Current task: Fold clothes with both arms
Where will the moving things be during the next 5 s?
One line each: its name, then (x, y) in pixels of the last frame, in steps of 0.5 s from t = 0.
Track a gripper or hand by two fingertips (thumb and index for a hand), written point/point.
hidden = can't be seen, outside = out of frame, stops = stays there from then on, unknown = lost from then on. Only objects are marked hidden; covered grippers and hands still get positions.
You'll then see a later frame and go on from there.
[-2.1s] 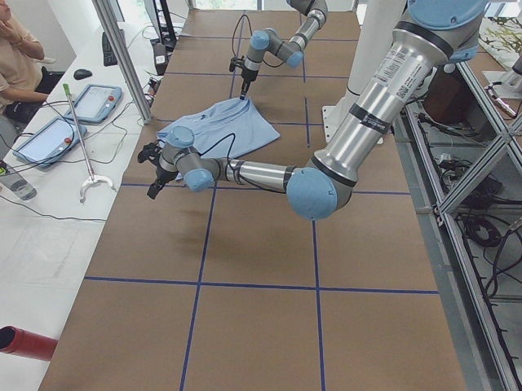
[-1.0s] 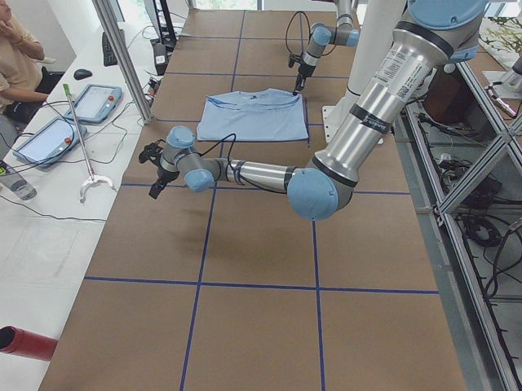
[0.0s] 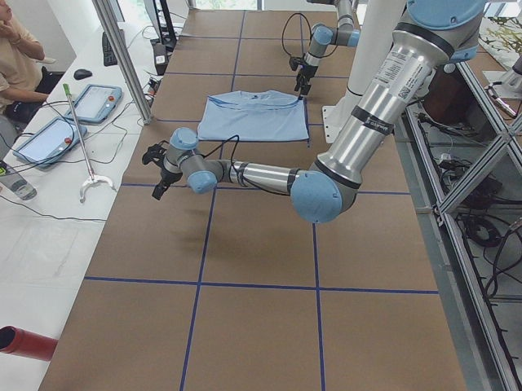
robot's right gripper: (299, 100)/(296, 91) (300, 100)/(298, 96) (300, 100)/(300, 99) (299, 97)/(298, 97) (301, 89)/(301, 88) (306, 89)/(306, 89) (303, 92)/(302, 86) (291, 98)/(287, 90) (290, 99)/(286, 91) (292, 100)/(289, 92) (294, 101)/(291, 94)

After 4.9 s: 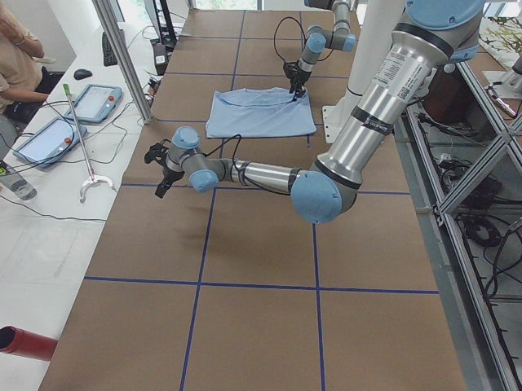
robot's left gripper: (161, 196)/(173, 181) (161, 196)/(173, 181) (161, 196)/(173, 181) (161, 196)/(173, 181) (161, 196)/(173, 181) (161, 196)/(174, 181) (168, 190)/(179, 174) (215, 166)/(220, 147) (270, 142)/(269, 123) (305, 132)/(301, 115) (311, 128)/(306, 114)
robot's right gripper: (293, 101)/(290, 94) (294, 101)/(292, 95) (293, 98)/(293, 98) (292, 95)/(292, 95) (293, 86)/(293, 86) (294, 89)/(292, 84) (284, 87)/(282, 77) (279, 83)/(277, 76) (279, 78)/(278, 73) stops

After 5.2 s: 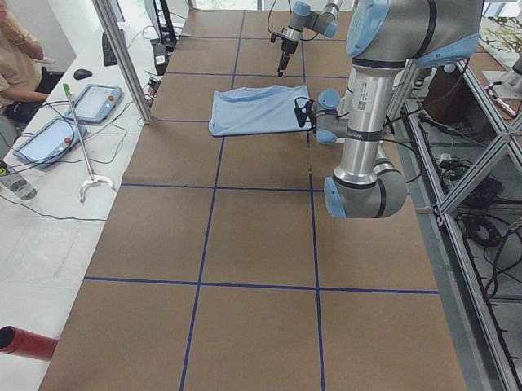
robot's left gripper: (311, 129)/(306, 115) (311, 129)/(307, 115) (313, 128)/(309, 115) (316, 128)/(312, 116) (315, 126)/(312, 115) (314, 126)/(310, 115) (314, 126)/(310, 116) (312, 122)/(312, 121) (311, 121)/(310, 120) (309, 127)/(309, 127) (310, 127)/(310, 126)
robot's right gripper: (279, 77)/(279, 73) (279, 77)/(279, 73) (279, 77)/(279, 73) (279, 77)/(279, 73) (279, 77)/(279, 73) (279, 77)/(279, 73) (279, 77)/(279, 73) (279, 77)/(281, 73) (283, 79)/(289, 76) (294, 85)/(303, 81) (300, 92)/(308, 87)

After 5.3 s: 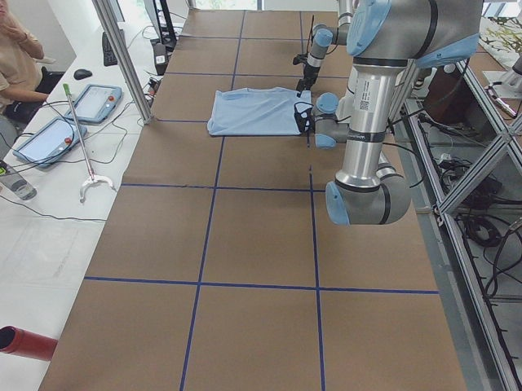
light blue shirt: (260, 113) (260, 113) (260, 112) (259, 112) (263, 114) (266, 116) (261, 117) (257, 117) (253, 117) (250, 118) (249, 118)
robot's left gripper: (310, 126)/(310, 126) (310, 126)/(310, 126) (311, 126)/(311, 126) (313, 115)/(313, 115) (320, 97)/(320, 97) (306, 91)/(306, 90) (278, 98)/(278, 98) (259, 112)/(259, 112) (242, 119)/(242, 119) (231, 124)/(231, 124) (227, 132)/(227, 132)
robot's right gripper: (298, 97)/(307, 92) (297, 97)/(304, 93) (299, 96)/(300, 96) (298, 90)/(299, 90) (303, 75)/(303, 75) (296, 79)/(297, 79) (270, 83)/(270, 83) (247, 95)/(247, 95) (239, 98)/(239, 98) stops

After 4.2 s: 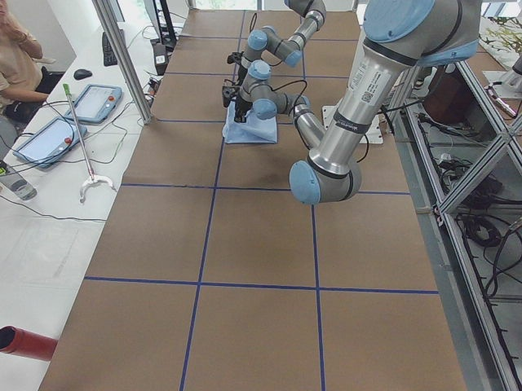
robot's left gripper: (235, 121)/(235, 121) (228, 130)/(228, 129) (226, 132)/(226, 132) (225, 136)/(226, 125) (223, 141)/(225, 123) (223, 140)/(225, 122) (223, 140)/(225, 122) (223, 139)/(225, 122) (223, 139)/(226, 121) (227, 141)/(229, 124) (234, 139)/(235, 124)
robot's right gripper: (237, 97)/(238, 97) (237, 97)/(237, 97) (237, 98)/(237, 97) (234, 100)/(240, 94) (241, 103)/(245, 94) (250, 112)/(251, 101) (248, 115)/(247, 103) (238, 111)/(238, 98) (214, 101)/(216, 88) (196, 84)/(200, 73) (195, 82)/(199, 71)

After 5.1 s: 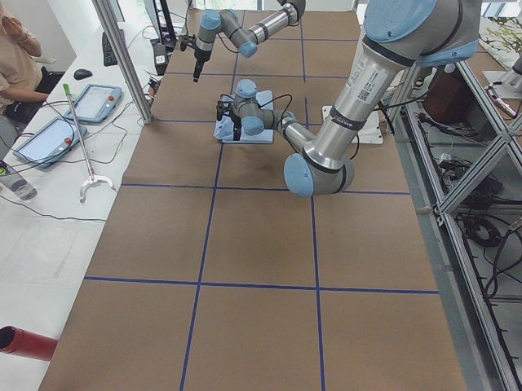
light blue shirt: (245, 118) (243, 120) (241, 123) (240, 126) stops
human hand on the left: (4, 20)/(3, 16) (34, 43)/(38, 40) outside outside outside outside outside outside outside outside outside
robot's left gripper: (235, 139)/(236, 123) (230, 141)/(231, 126) (213, 151)/(213, 137) (202, 154)/(201, 138) (203, 145)/(202, 130) (205, 140)/(203, 133) (207, 140)/(206, 136) (207, 141)/(205, 134) (206, 141)/(204, 134) (204, 143)/(202, 137) (204, 141)/(203, 141)

